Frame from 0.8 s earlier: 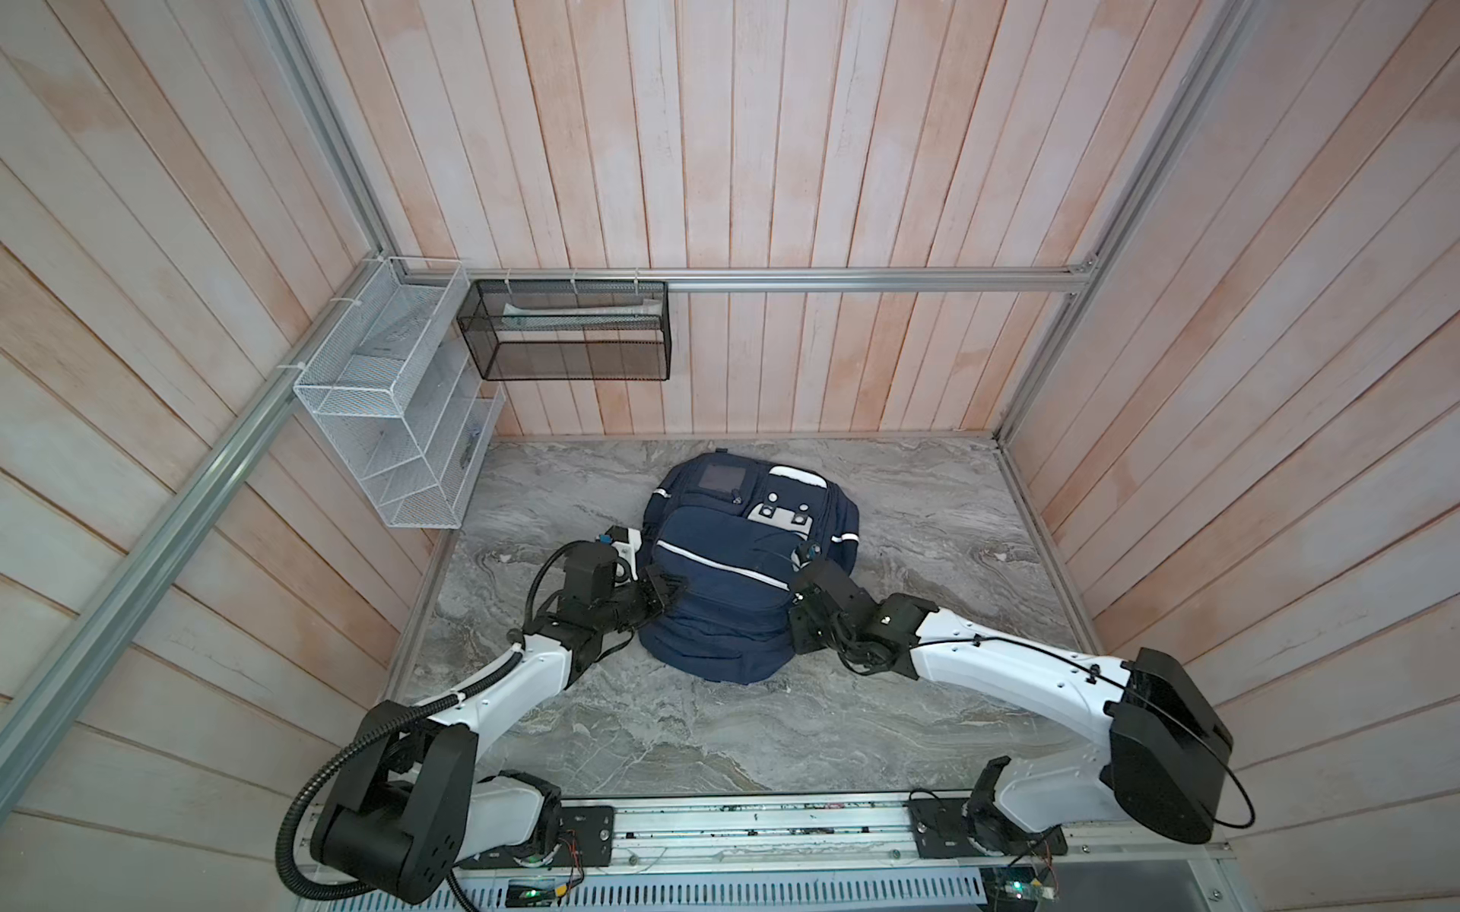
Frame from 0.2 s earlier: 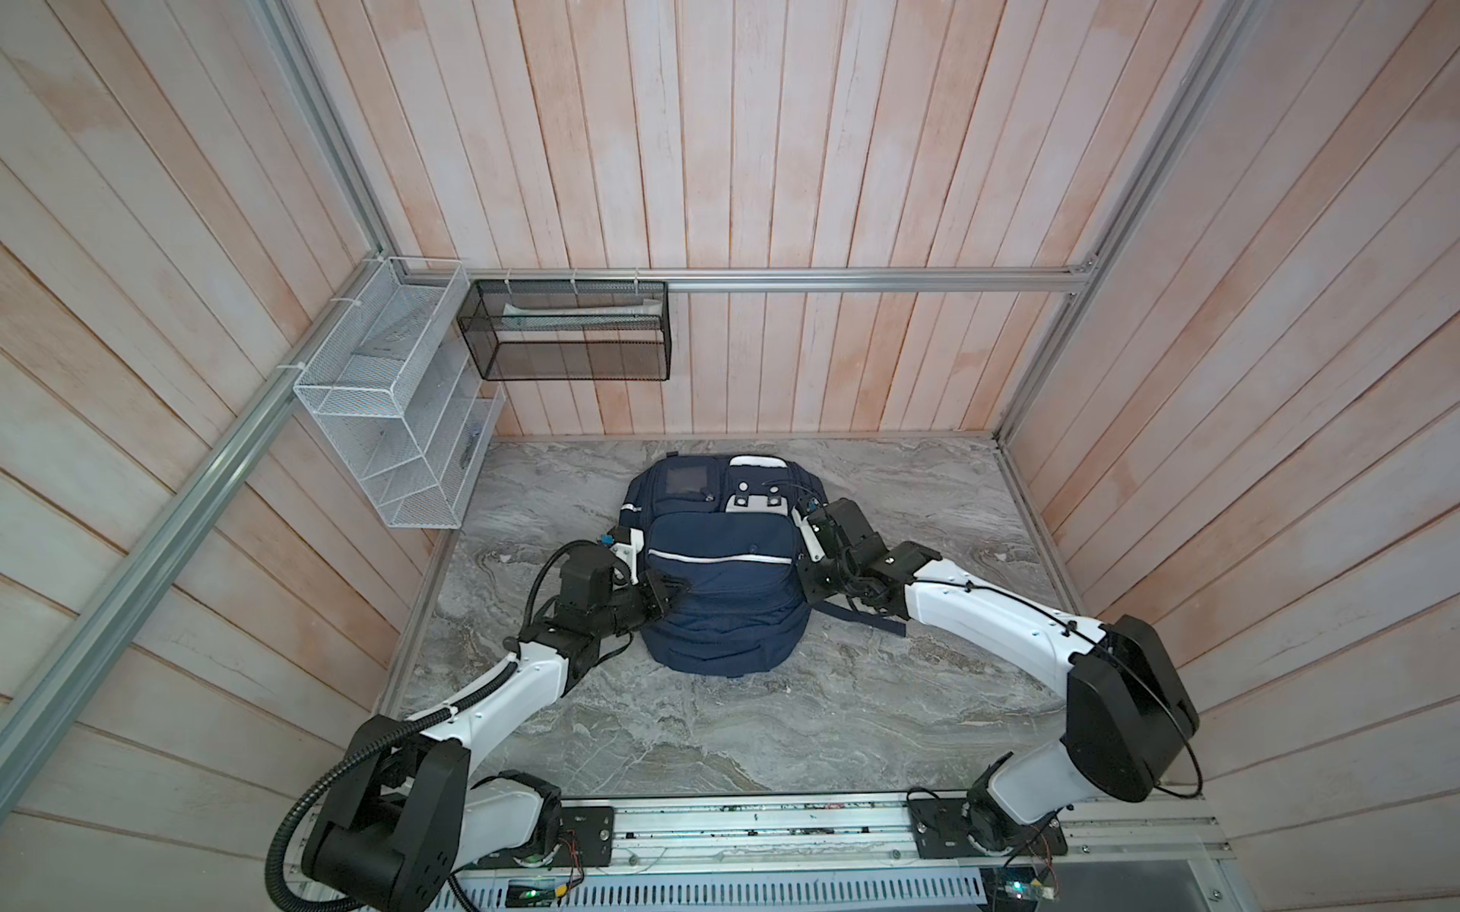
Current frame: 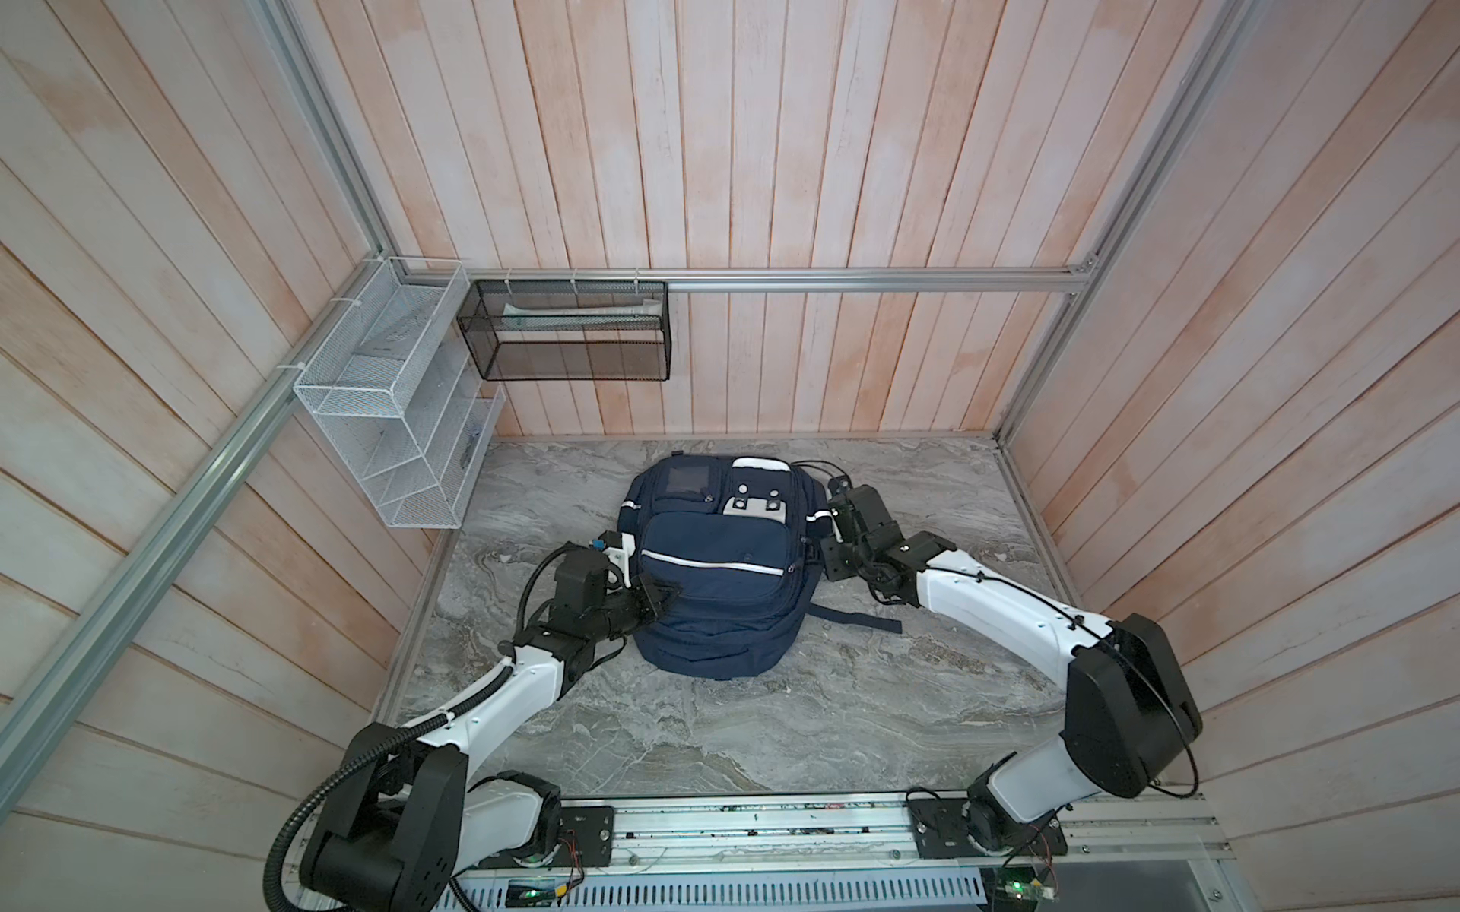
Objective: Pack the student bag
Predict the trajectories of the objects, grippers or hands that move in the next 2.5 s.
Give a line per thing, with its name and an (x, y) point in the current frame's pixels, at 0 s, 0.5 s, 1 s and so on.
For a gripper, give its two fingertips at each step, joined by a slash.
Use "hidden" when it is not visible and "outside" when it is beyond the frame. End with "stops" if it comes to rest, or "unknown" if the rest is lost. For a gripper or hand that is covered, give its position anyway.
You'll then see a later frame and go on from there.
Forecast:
robot's left gripper: (679, 589)/(680, 589) (647, 570)/(683, 561) (538, 547)/(597, 540) (530, 563)/(585, 556) stops
robot's right gripper: (833, 547)/(845, 544) (863, 509)/(923, 507) (948, 533)/(1002, 548) (937, 559)/(992, 569) (938, 552)/(993, 562) (930, 543)/(988, 543)

